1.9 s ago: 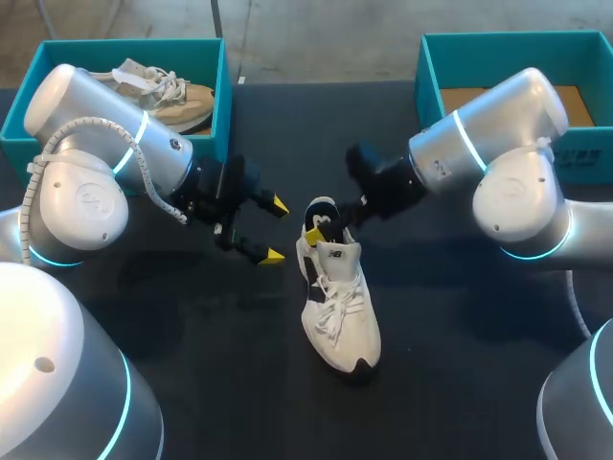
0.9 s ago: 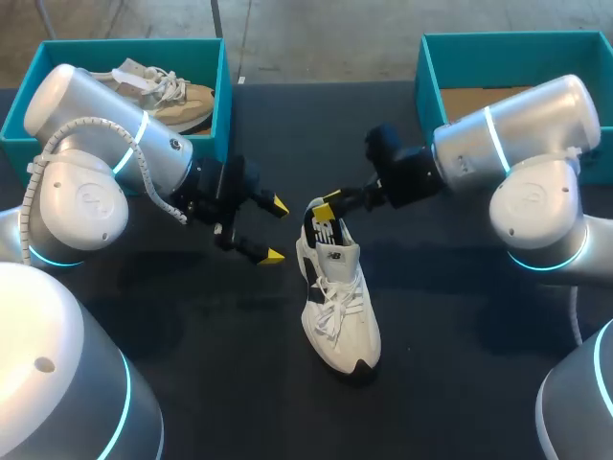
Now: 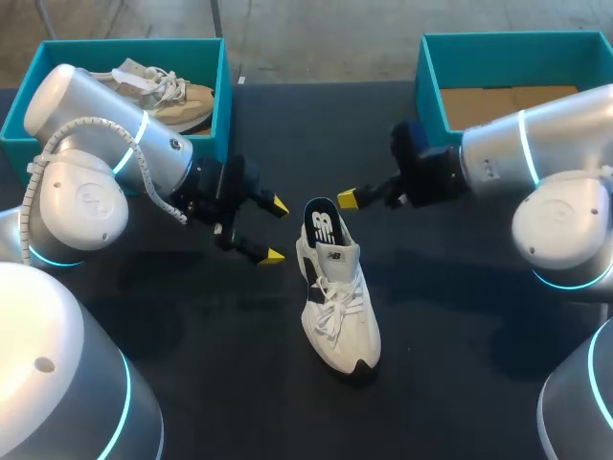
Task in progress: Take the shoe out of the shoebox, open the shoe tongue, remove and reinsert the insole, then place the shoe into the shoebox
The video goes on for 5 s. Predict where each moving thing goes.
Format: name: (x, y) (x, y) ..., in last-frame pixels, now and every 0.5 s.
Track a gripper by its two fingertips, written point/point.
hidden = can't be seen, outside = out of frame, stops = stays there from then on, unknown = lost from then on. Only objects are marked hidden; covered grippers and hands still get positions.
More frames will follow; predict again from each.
robot's left gripper: (284, 218)/(281, 258) (284, 218)/(281, 258) (285, 223)/(282, 263) (262, 204)/(263, 245) (225, 190)/(222, 229) (210, 187)/(199, 225) (198, 170)/(185, 208) (181, 161)/(169, 201) stops
robot's right gripper: (340, 204)/(340, 204) (341, 205)/(341, 205) (351, 201)/(351, 201) (353, 200)/(353, 200) (349, 212)/(349, 212) (346, 213)/(346, 213) (347, 222)/(347, 222) (334, 228)/(334, 228) (322, 236)/(322, 236) (326, 244)/(326, 244) (321, 240)/(321, 240)

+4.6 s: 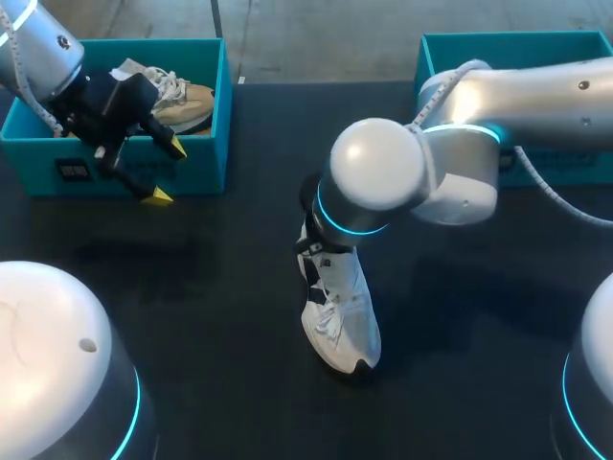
robot's right gripper: (326, 247)/(326, 247) (320, 235)/(320, 235) (319, 226)/(319, 226) (318, 239)/(318, 239) (323, 245)/(323, 245) (331, 258)/(331, 258) (332, 252)/(332, 252) (329, 227)/(329, 227) (324, 220)/(324, 220) (323, 221)/(323, 221) (317, 217)/(317, 217)

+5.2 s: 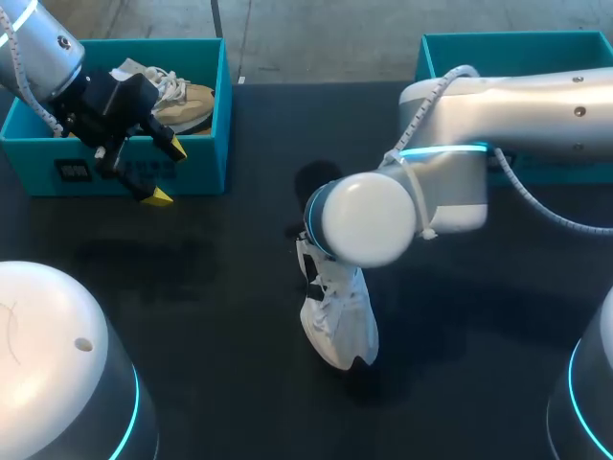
robot's right gripper: (317, 218)/(317, 218) (317, 222)/(317, 222) (321, 226)/(321, 226) (322, 235)/(322, 235) (325, 241)/(325, 241) (328, 248)/(328, 248) (333, 255)/(333, 255) (340, 256)/(340, 256) (333, 243)/(333, 243) (324, 228)/(324, 228) (330, 237)/(330, 237)

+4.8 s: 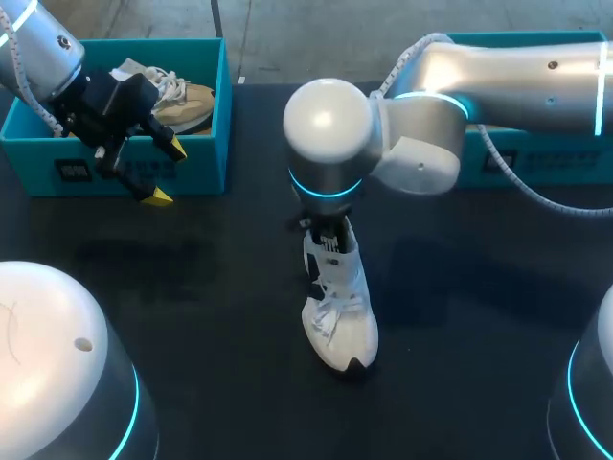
robot's right gripper: (325, 229)/(325, 229) (332, 246)/(332, 246) (339, 259)/(339, 259) (340, 259)/(340, 259) (341, 250)/(341, 250) (342, 242)/(342, 242) (342, 246)/(342, 246) (340, 258)/(340, 258) (341, 258)/(341, 258) (322, 265)/(356, 261) (314, 265)/(364, 258)

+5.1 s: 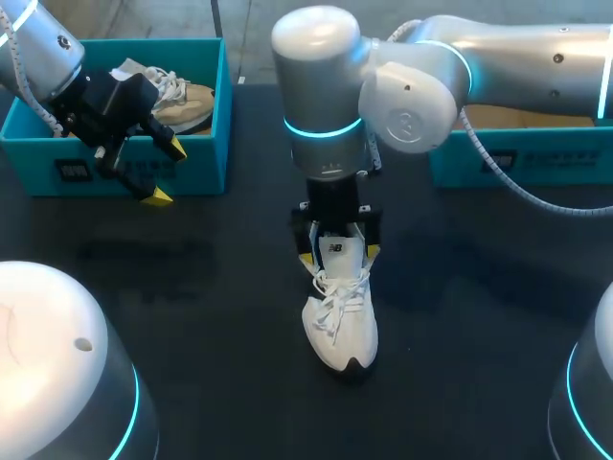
robot's right gripper: (314, 264)/(365, 257) (323, 252)/(375, 246) (322, 254)/(377, 246) (330, 270)/(371, 264) (338, 272)/(354, 270) (333, 264)/(349, 261) (334, 247)/(355, 242) (333, 240)/(353, 233) (320, 230)/(355, 200) (325, 240)/(352, 196) (332, 235)/(335, 187)

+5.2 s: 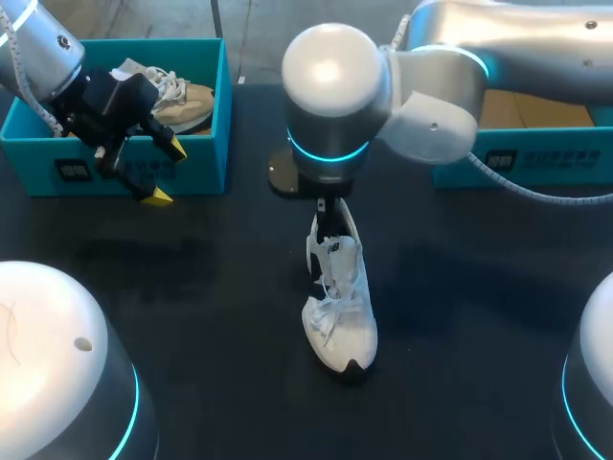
white sneaker with black accents: (340, 287) (340, 287) (340, 287) (340, 287) (343, 281) (357, 254) (369, 226) (378, 197) (386, 169) (433, 132) (479, 96)
black insole with white logo: (339, 288) (339, 288) (339, 288) (339, 288) (342, 283) (356, 256) (368, 228) (377, 200) (385, 172) (431, 135) (477, 98)
robot's right gripper: (329, 231)/(327, 184) (323, 227)/(319, 183) (332, 224)/(324, 183) (335, 234)/(328, 195) (336, 223)/(336, 210) (343, 200)/(342, 194) (356, 147)/(355, 141) (368, 102)/(368, 95) (373, 97)/(372, 90) (414, 52)/(414, 46) (462, 31)/(462, 25)

